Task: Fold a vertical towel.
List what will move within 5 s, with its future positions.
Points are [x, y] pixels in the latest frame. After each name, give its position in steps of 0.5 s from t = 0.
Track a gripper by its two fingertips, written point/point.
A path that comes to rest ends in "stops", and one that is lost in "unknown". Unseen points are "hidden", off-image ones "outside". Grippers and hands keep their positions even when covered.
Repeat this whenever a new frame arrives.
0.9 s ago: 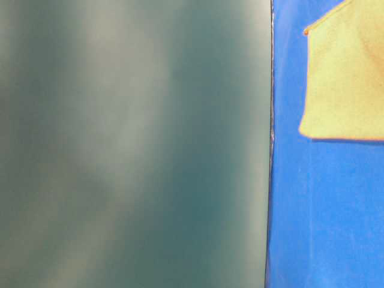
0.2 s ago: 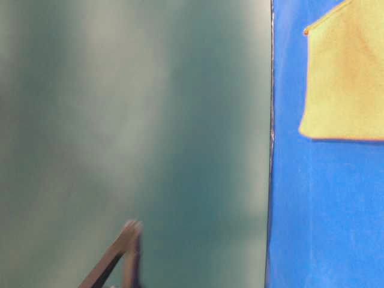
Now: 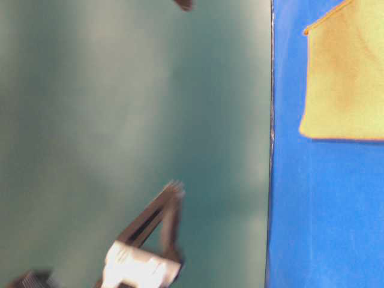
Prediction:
orange-yellow towel: [348, 76] [348, 76] [346, 76] [340, 78] [335, 80] [330, 80] [324, 80] [319, 80] [354, 75] stops
left gripper: [173, 182]/[182, 186] [253, 142]/[261, 146] [300, 118]/[306, 122] [294, 120]/[298, 123] [287, 122]/[291, 124] [280, 125]/[283, 128] [272, 129]/[276, 132] [264, 134]/[269, 137] [352, 130]/[357, 134] [380, 125]/[383, 130] [373, 132]/[383, 139]
right gripper: [186, 9]/[191, 7] [265, 32]/[268, 27] [308, 46]/[311, 40] [295, 49]/[298, 44] [281, 51]/[284, 48] [272, 48]/[276, 45] [266, 40]/[270, 36] [261, 32]/[265, 28] [337, 12]/[343, 8] [351, 7]/[358, 4] [352, 12]/[374, 2]

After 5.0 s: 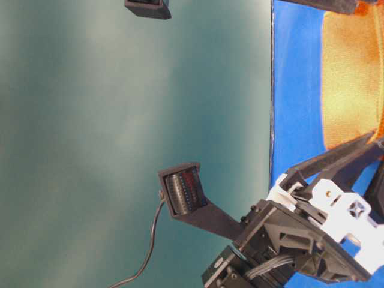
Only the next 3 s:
left gripper: [373, 132]/[383, 139] [261, 153]/[278, 164] outside outside outside outside outside

